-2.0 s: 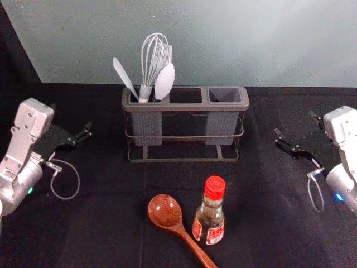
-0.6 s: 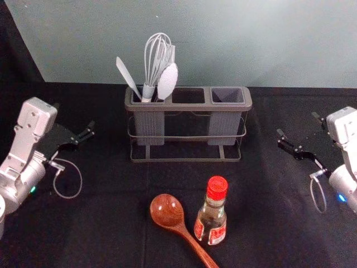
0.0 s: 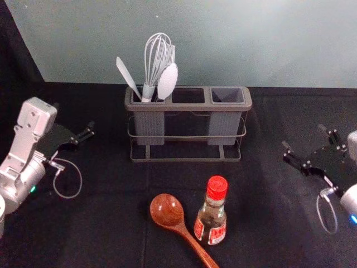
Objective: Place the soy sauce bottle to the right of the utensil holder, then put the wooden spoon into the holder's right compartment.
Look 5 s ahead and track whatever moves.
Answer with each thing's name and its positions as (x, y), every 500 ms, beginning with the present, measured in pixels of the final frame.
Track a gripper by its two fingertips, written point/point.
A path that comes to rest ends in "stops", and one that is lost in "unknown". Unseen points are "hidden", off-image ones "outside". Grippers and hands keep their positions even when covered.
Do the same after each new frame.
soy sauce bottle with red cap: (210, 213) (210, 213) (210, 213) (210, 213) (210, 213) (210, 213) (210, 213) (210, 212) (227, 199) (246, 180) (260, 164)
robot's right gripper: (284, 149)/(318, 132) (274, 165)/(308, 147) (254, 182)/(286, 159) (242, 201)/(269, 172) (218, 213)/(243, 180) (201, 210)/(226, 177) (197, 205)/(219, 176) (203, 196)/(213, 183) (220, 183)/(230, 171) (242, 165)/(253, 154) (257, 148)/(269, 138)

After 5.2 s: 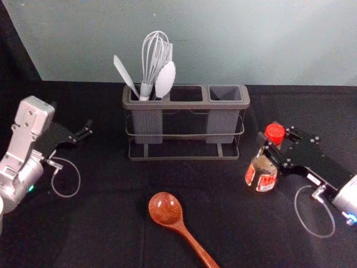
soy sauce bottle with red cap: (265, 159) (268, 147) (270, 137) (267, 131) (263, 127) (261, 127) stops
robot's right gripper: (262, 143)/(273, 134) (266, 131)/(277, 123) (268, 119)/(279, 112) (262, 110)/(273, 104) (259, 107)/(270, 101) (258, 105)/(270, 99) (261, 99)/(289, 85) (254, 115)/(286, 97) (230, 143)/(261, 121) (204, 173)/(234, 150) (185, 189)/(214, 163)

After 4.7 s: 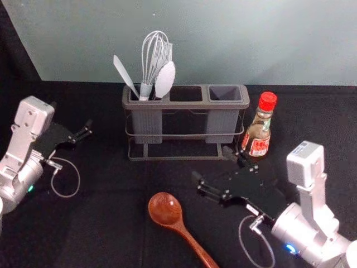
robot's right gripper: (196, 182)/(225, 157) (180, 192)/(209, 165) (173, 194)/(202, 166) (174, 194)/(203, 166) (171, 200)/(199, 172) (168, 219)/(195, 192) (161, 225)/(187, 198) (156, 228)/(182, 201) (153, 231)/(179, 204) stops

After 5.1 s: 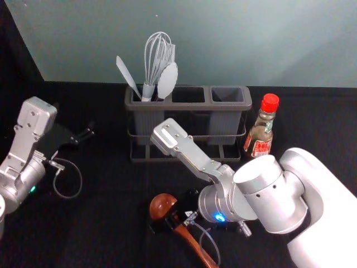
wooden spoon: (180, 229) (180, 229) (192, 223) (210, 213) (226, 191) (242, 164) (251, 156) (255, 153) (255, 152) (257, 115) (250, 73)
robot's right gripper: (151, 230)/(177, 204) (153, 227)/(174, 206) (161, 222)/(183, 201) (182, 205)/(205, 184) (197, 180)/(221, 159) (218, 150)/(246, 127) (232, 140)/(262, 116) (232, 140)/(263, 118) (233, 140)/(263, 117) (233, 100)/(266, 77) (226, 56)/(260, 31)

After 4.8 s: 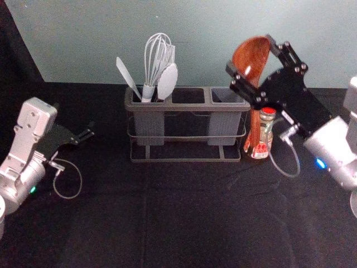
wooden spoon: (253, 84) (245, 55) (240, 39) (234, 40) (230, 49) (229, 58) (230, 67) (229, 75) (229, 81) (229, 86) (226, 91)
robot's right gripper: (229, 70)/(262, 46) (221, 38)/(255, 14) (218, 18)/outside (216, 21)/(249, 2) (210, 35)/(242, 15) (213, 41)/(245, 22) (215, 51)/(245, 33) (215, 57)/(246, 39) (214, 63)/(244, 46) (217, 69)/(246, 52) (216, 66)/(253, 46)

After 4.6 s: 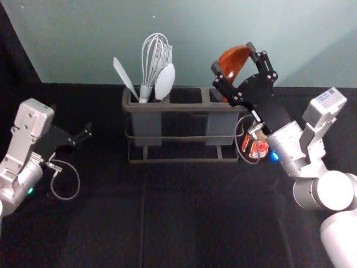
wooden spoon: (229, 87) (225, 92) (222, 97) (219, 102) stops
robot's right gripper: (217, 69)/(247, 51) (219, 62)/(256, 42) (240, 44)/(280, 23) (273, 32)/(316, 12) (298, 44)/(339, 25) (309, 73)/(348, 57) (304, 99)/(340, 85) (300, 108)/(335, 95) stops

